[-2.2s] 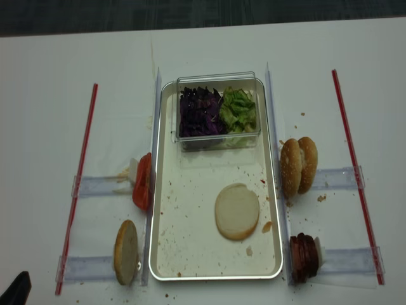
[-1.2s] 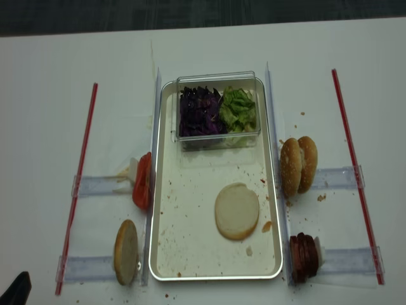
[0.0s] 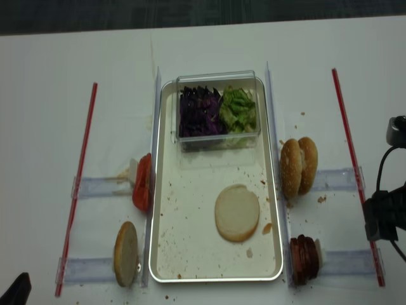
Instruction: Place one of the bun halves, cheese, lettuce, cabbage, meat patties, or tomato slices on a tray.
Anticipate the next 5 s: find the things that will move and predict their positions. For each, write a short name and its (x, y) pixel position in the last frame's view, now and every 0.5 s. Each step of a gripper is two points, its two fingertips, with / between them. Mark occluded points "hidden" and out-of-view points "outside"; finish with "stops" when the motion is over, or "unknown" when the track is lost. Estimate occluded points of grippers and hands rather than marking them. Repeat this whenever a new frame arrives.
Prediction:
green lettuce leaf: (237, 108) (237, 108) (237, 108) (237, 108) (237, 108) (237, 109) (238, 111) (239, 112) (239, 110) (234, 92) (233, 83)
robot's right gripper: (396, 231)/outside (370, 121)/outside (354, 89)/(389, 89) (324, 95)/(357, 91) (219, 93)/(251, 79) (210, 103)/(240, 87) (216, 110)/(238, 96) (226, 116)/(238, 107) (234, 108)/(236, 107) (223, 64)/(225, 63) (215, 66)/(217, 65)

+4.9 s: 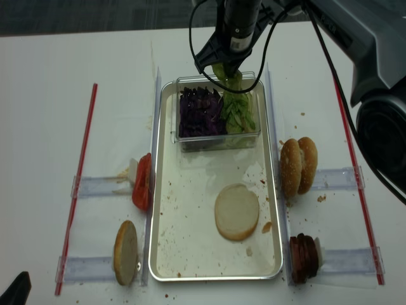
green lettuce leaf: (229, 77) (244, 104) (258, 130) (252, 157) (242, 200) (243, 206) (238, 204) stops
robot's right gripper: (216, 67)/(218, 65) (233, 85)/(235, 84) (255, 124)/(257, 122) (237, 138)/(239, 136) (231, 188)/(233, 186) (229, 197)/(231, 195) (226, 197)/(228, 195) (222, 200)/(232, 192) (213, 208)/(240, 185) (205, 175)/(236, 149) (246, 139)/(279, 120)

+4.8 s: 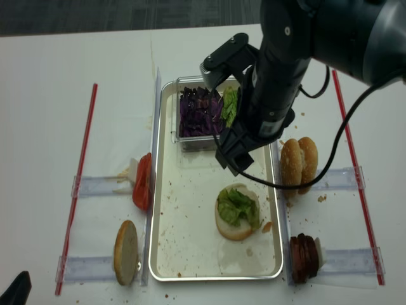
robot's right gripper: (219, 162)/(251, 138) (322, 101)/(360, 94) (376, 95)/outside (387, 153)/outside outside outside outside outside outside stops

